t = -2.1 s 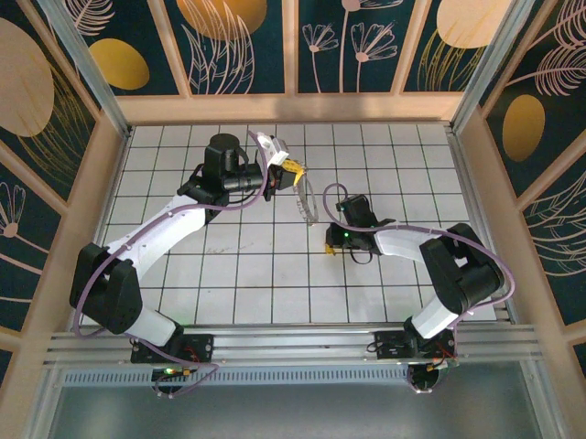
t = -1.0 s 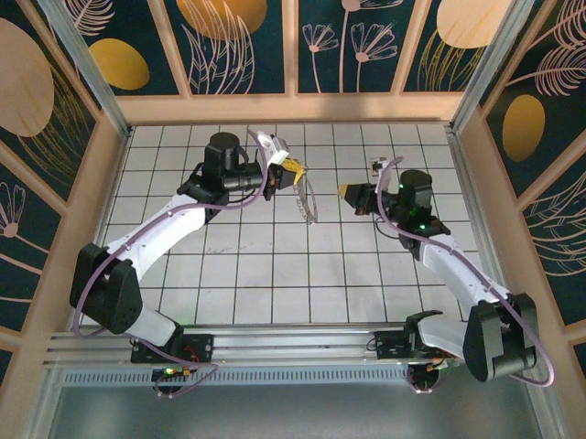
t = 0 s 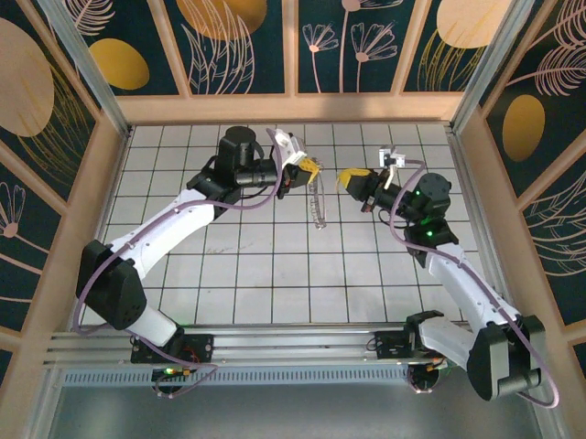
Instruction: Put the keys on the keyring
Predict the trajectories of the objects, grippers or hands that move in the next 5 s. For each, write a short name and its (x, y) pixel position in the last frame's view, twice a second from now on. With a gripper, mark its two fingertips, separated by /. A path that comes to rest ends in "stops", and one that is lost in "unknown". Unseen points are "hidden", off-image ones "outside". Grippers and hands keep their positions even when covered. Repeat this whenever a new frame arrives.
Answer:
key with yellow tag: (339, 182) (330, 182) (325, 179) (323, 175) (324, 173) (326, 173) stops
robot's right gripper: (341, 173)/(341, 172) (332, 173)/(332, 173) (327, 171)/(327, 171) (325, 167)/(325, 167) (323, 165)/(324, 165) (329, 165)/(329, 165) (326, 169)/(326, 169) (325, 172)/(325, 172) (327, 179)/(333, 174) (336, 171)/(342, 166) (338, 152)/(343, 149)

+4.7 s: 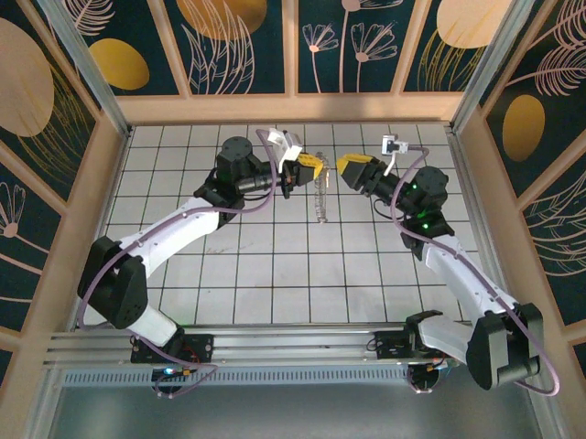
large metal keyring: (321, 187) (323, 188) (324, 189) (325, 189) (325, 189) (323, 188) (322, 187) (323, 186) (319, 182) (307, 180) (308, 183)
key with yellow tag: (328, 177) (329, 177) (330, 178) (331, 178) (331, 177) (330, 176) (329, 175) (328, 174) (327, 168) (320, 167) (319, 170)
robot's left gripper: (322, 164)/(322, 164) (323, 165)/(323, 165) (326, 165)/(326, 165) (326, 164)/(326, 164) (327, 164)/(327, 164) (326, 163)/(326, 163) (326, 162)/(326, 162) (325, 161)/(325, 161) (308, 147)/(312, 152) (298, 137)/(303, 145) (301, 148)/(304, 154)
robot's right gripper: (338, 159)/(344, 155) (337, 150)/(342, 148) (336, 152)/(340, 151) (332, 156)/(335, 155) (330, 158)/(331, 157) (330, 160)/(331, 160) (329, 161)/(330, 161) (329, 162)/(329, 162) (327, 156)/(327, 156) (318, 152)/(318, 152) (314, 161)/(314, 161)

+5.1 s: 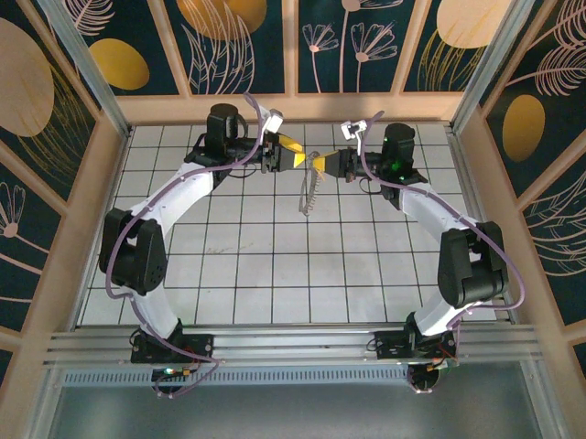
large metal keyring: (309, 184) (306, 188) (304, 186) (303, 185) (306, 185) (310, 183) (307, 180) (308, 182) (295, 183) (286, 175) (305, 177)
robot's left gripper: (302, 149)/(305, 155) (304, 150)/(306, 156) (307, 156)/(309, 160) (308, 159)/(309, 162) (310, 161)/(310, 162) (311, 160)/(311, 160) (313, 153)/(313, 153) (314, 153)/(314, 153) (313, 151)/(313, 151) (313, 151)/(313, 151) (313, 146)/(313, 146)
robot's right gripper: (314, 161)/(314, 161) (313, 161)/(313, 161) (311, 161)/(311, 161) (311, 162)/(311, 162) (311, 162)/(311, 162) (323, 164)/(325, 160) (318, 168)/(323, 163) (315, 165)/(318, 163) (315, 167)/(315, 167) (307, 172)/(307, 172) (331, 164)/(335, 160)

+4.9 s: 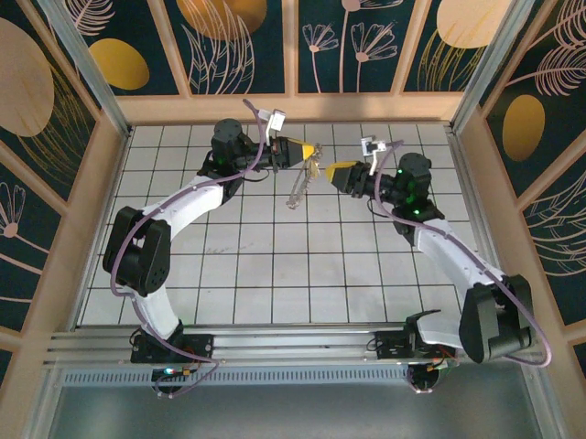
large metal keyring: (304, 178) (308, 174) (305, 170) (302, 167) (303, 168) (303, 169) (303, 169) (302, 168) (301, 167) (302, 166) (308, 158)
key with yellow tag: (315, 169) (316, 160) (314, 158) (312, 157) (311, 157) (311, 158) (310, 158) (310, 157) (309, 157) (309, 156) (314, 148)
robot's left gripper: (313, 148)/(313, 148) (311, 140)/(311, 140) (311, 136)/(311, 136) (310, 137)/(310, 137) (310, 138)/(310, 138) (310, 137)/(310, 137) (310, 138)/(310, 138) (309, 139)/(309, 139) (308, 139)/(308, 139) (306, 139)/(308, 140) (295, 131)/(300, 132)
robot's right gripper: (326, 169)/(330, 166) (331, 146)/(334, 145) (319, 134)/(321, 133) (315, 134)/(316, 134) (314, 134)/(316, 134) (312, 136)/(313, 135) (312, 140)/(313, 140) (310, 140)/(311, 140) (309, 140)/(310, 140) (310, 140)/(310, 140) (316, 132)/(316, 131)

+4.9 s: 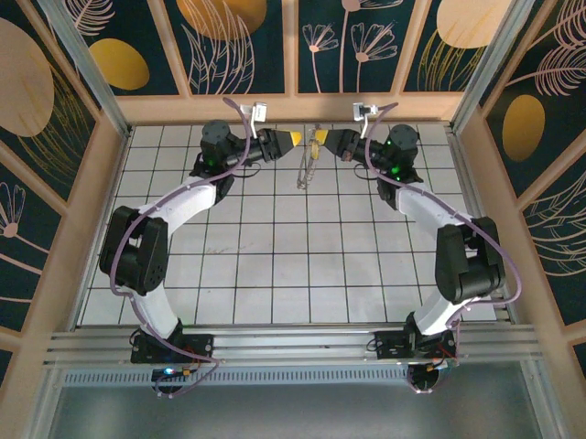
robot's left gripper: (297, 133)/(301, 134) (298, 119)/(302, 122) (299, 125)/(303, 127) (299, 130)/(304, 131) (300, 132)/(304, 133) (302, 129)/(304, 130) (302, 128)/(305, 129) (302, 130)/(304, 130) stops
robot's right gripper: (317, 132)/(317, 132) (312, 128)/(312, 128) (309, 129)/(309, 129) (309, 129)/(309, 129) (309, 129)/(309, 129) (309, 129)/(309, 129) (309, 129)/(309, 129) (308, 129)/(308, 129) (307, 130)/(307, 130) (307, 132)/(307, 131) (328, 143)/(332, 141)

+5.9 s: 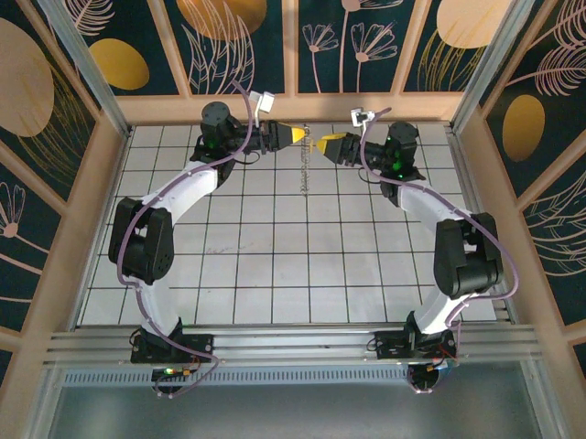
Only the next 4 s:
robot's right gripper: (317, 142)/(322, 137) (314, 143)/(317, 138) (314, 149)/(317, 144) (324, 153)/(332, 149) (308, 156)/(319, 150) (308, 155)/(320, 148) (307, 146)/(319, 139) (309, 147)/(315, 144) (309, 149)/(309, 149)

